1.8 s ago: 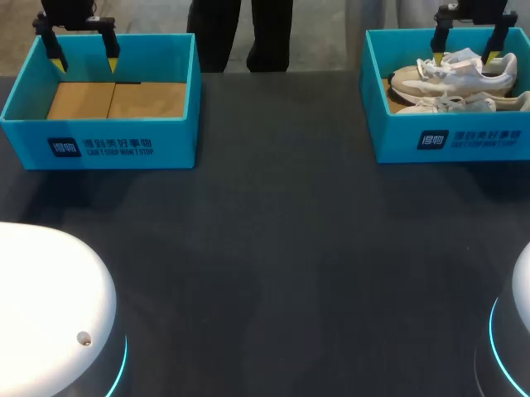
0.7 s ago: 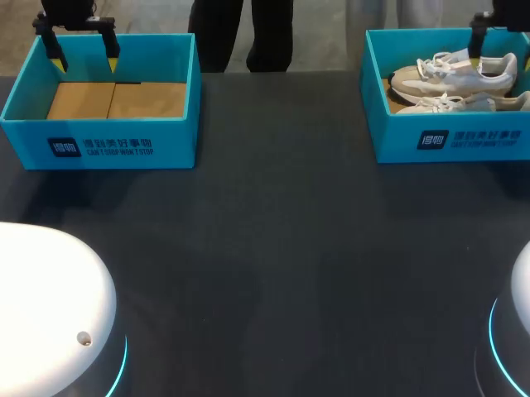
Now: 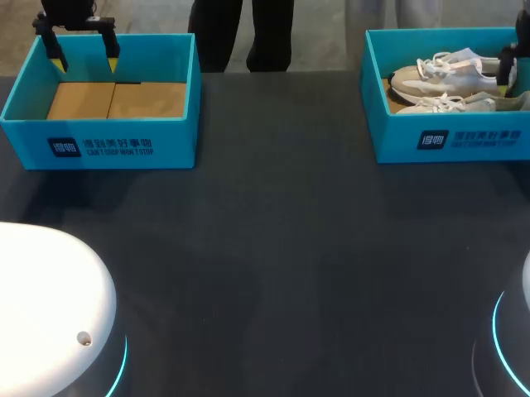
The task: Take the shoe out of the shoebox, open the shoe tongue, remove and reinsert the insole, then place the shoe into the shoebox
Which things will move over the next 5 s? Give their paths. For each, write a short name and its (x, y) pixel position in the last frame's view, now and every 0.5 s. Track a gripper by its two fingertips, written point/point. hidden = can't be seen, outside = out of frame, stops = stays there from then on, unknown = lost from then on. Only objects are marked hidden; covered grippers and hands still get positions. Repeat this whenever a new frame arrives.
white sneaker: (466, 117) (466, 117) (466, 117) (466, 116) (464, 112) (462, 109) (464, 94) (467, 68) (467, 44) (466, 39) (465, 38)
robot's right gripper: (504, 93)/outside (518, 101)/outside (517, 104)/outside (517, 113)/outside (513, 121)/outside (522, 118)/(528, 117) outside outside outside stops

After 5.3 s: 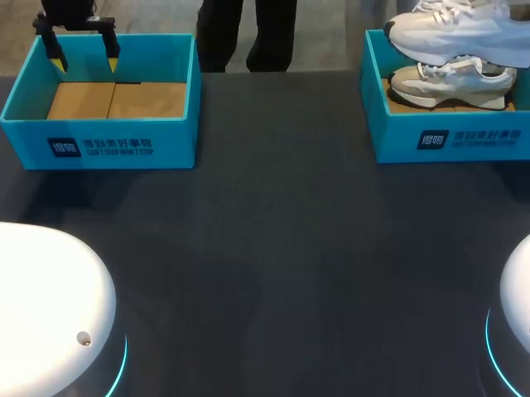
white sneaker: (465, 37) (462, 36) (443, 42) (405, 58) (367, 77) (329, 99) (296, 127) (284, 136) (276, 152) (269, 174) (271, 199)
robot's right gripper: outside outside (522, 35)/(527, 35) (490, 49)/(495, 48) (448, 61)/(454, 60) (416, 85)/(422, 83) (384, 114)/(390, 113) (371, 127)/(376, 126) (372, 127)/(378, 126) (353, 160)/(357, 159) (347, 191)/(351, 190)

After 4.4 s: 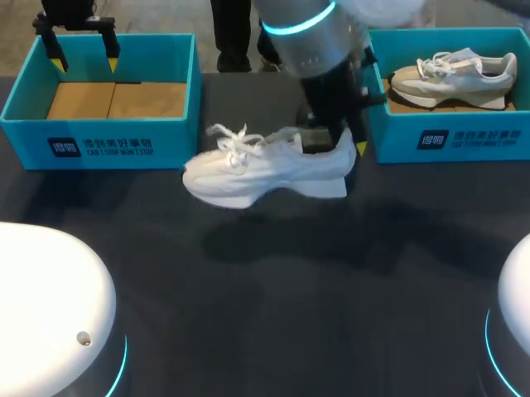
white sneaker: (268, 170) (270, 194) (272, 218) (273, 224) stops
robot's right gripper: (354, 153)/(359, 152) (349, 185)/(353, 184) (347, 209)/(352, 208) (347, 214)/(351, 213) (331, 209)/(355, 207) (317, 190)/(348, 186) (305, 168)/(346, 150) (317, 157)/(352, 134) (316, 159)/(346, 132) (334, 168)/(344, 131) (362, 173)/(352, 135)

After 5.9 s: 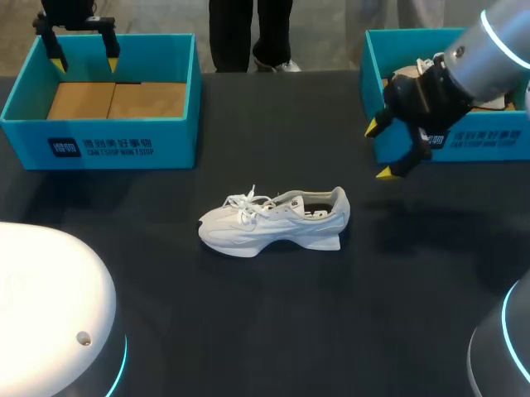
robot's right gripper: (380, 176)/(369, 139) (394, 196)/(387, 160) (397, 220)/(390, 182) (389, 233)/(383, 196) (387, 230)/(380, 194) (384, 228)/(379, 193) (358, 233)/(355, 198) (344, 236)/(339, 202) (334, 238)/(329, 205) (322, 240)/(319, 207) (314, 239)/(312, 211)

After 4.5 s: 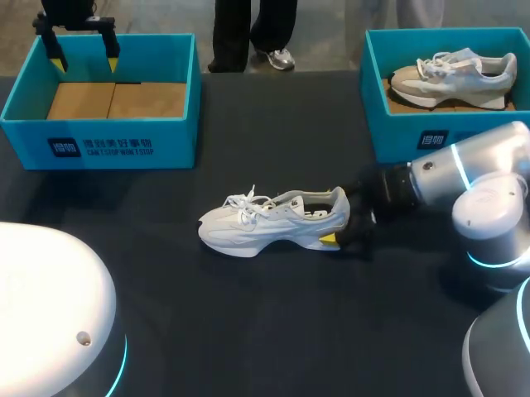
robot's left gripper: (68, 69)/(111, 68) (68, 69)/(111, 68) (68, 69)/(111, 68) (68, 69)/(111, 68) (68, 69)/(111, 68) (78, 70)/(122, 68) (95, 76)/(140, 76) (116, 91)/(162, 93) (137, 110)/(183, 113) (156, 128)/(201, 133) (180, 141)/(225, 144)

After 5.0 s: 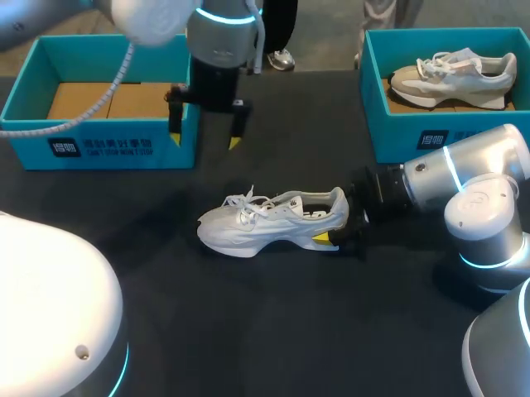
robot's left gripper: (180, 141)/(225, 144) (187, 155)/(232, 155) (189, 157)/(234, 157) (214, 174)/(260, 175) (239, 184)/(284, 190) (261, 183)/(305, 190) (268, 182)/(311, 193) (273, 189)/(314, 202) (269, 198)/(309, 211) (255, 198)/(295, 209) (245, 199)/(285, 206)

